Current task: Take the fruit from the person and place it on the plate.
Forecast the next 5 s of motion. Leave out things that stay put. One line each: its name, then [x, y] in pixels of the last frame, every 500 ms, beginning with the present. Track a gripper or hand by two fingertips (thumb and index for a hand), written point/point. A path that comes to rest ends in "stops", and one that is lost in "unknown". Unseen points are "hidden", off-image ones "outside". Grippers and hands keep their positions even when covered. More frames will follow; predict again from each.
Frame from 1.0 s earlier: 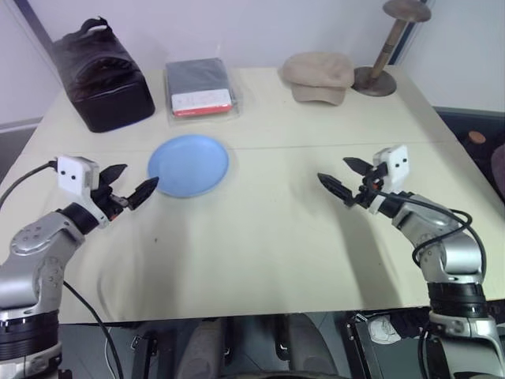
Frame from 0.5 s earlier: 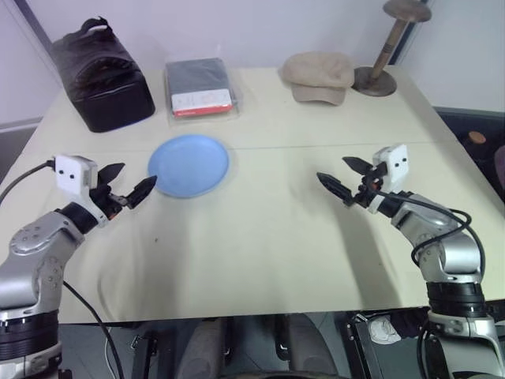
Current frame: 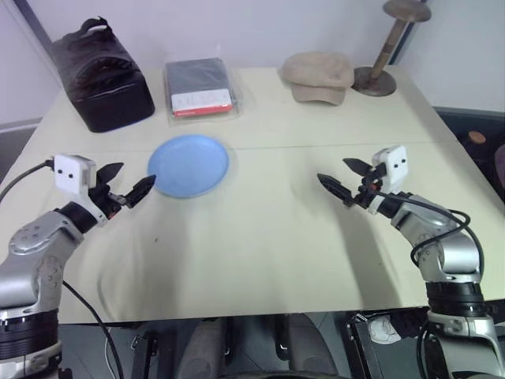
orange-yellow toy fruit: hidden hidden [350, 111] [297, 109] [294, 117] [288, 123] [286, 128] [286, 131] [241, 150] [209, 151] [188, 164]
left gripper: [124, 163]/[155, 175] [121, 163]/[153, 175] [121, 159]/[154, 171] [129, 155]/[160, 168] [157, 134]/[183, 156] [187, 129]/[206, 157] [188, 130]/[208, 158] [184, 133]/[205, 159] [168, 142]/[192, 167] [125, 160]/[157, 180] [116, 163]/[149, 182]
right gripper: [342, 159]/[317, 174] [342, 159]/[316, 174] [342, 159]/[316, 174] [342, 159]/[316, 174] [342, 155]/[316, 171] [337, 134]/[309, 152] [305, 116]/[277, 136] [294, 121]/[265, 134] [249, 141]/[223, 155] [215, 143]/[193, 156] [208, 146]/[184, 163]
human hand: outside outside [361, 105]/[328, 107] [302, 96]/[272, 105] [298, 105]/[269, 114] [291, 111]/[263, 120] [290, 114]/[260, 126] [290, 118]/[258, 130] [390, 132]/[397, 144] outside outside

